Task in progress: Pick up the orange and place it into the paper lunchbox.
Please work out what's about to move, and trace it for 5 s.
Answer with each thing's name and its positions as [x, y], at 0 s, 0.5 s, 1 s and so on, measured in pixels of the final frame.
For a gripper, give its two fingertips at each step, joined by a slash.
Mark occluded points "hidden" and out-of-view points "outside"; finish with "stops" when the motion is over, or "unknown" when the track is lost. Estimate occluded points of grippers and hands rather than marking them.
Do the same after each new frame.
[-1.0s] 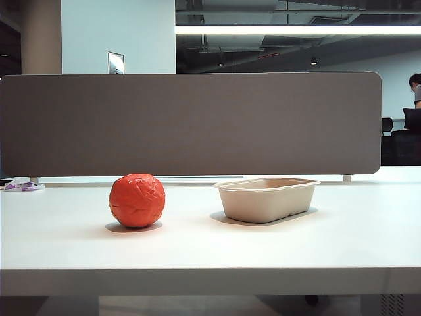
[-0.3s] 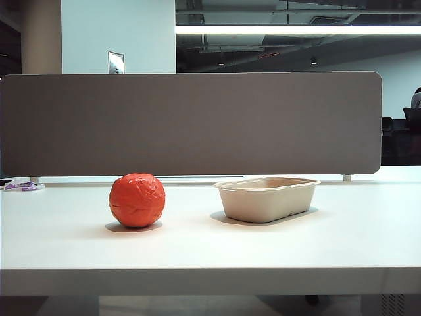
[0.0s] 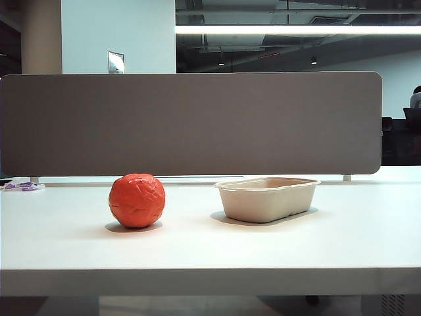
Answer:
wrinkled orange: [137, 201] [137, 201] [137, 201] [137, 201] [137, 201] [137, 201] [134, 201] [159, 167] [214, 105] [257, 150] [270, 169]
robot's left gripper: outside outside outside [51, 3]/[52, 3] [93, 81]/[134, 63] [125, 154]/[161, 144] [127, 197]/[163, 191] [128, 199]/[161, 194] [203, 101]/[233, 86] [254, 146]/[286, 135] [257, 162]/[290, 153]
robot's right gripper: outside outside outside outside outside outside outside outside outside outside [365, 11]/[365, 11]

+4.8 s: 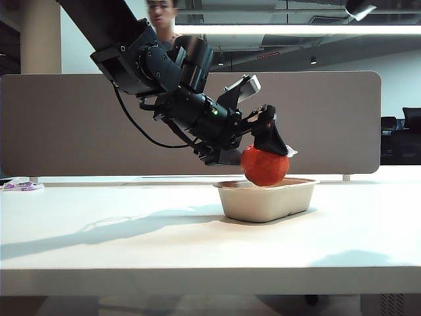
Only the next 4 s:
wrinkled orange: [265, 163] [276, 177] [284, 187] [287, 187] stops
robot's left gripper: [257, 161]/[290, 152] [255, 162]/[291, 151] [221, 30]/[221, 30] [183, 32]/[183, 32] [125, 25]/[126, 25] outside outside outside outside
robot's right gripper: [358, 5]/[358, 5] [365, 11]/[365, 11] outside [415, 12]/[415, 12] outside outside outside outside outside

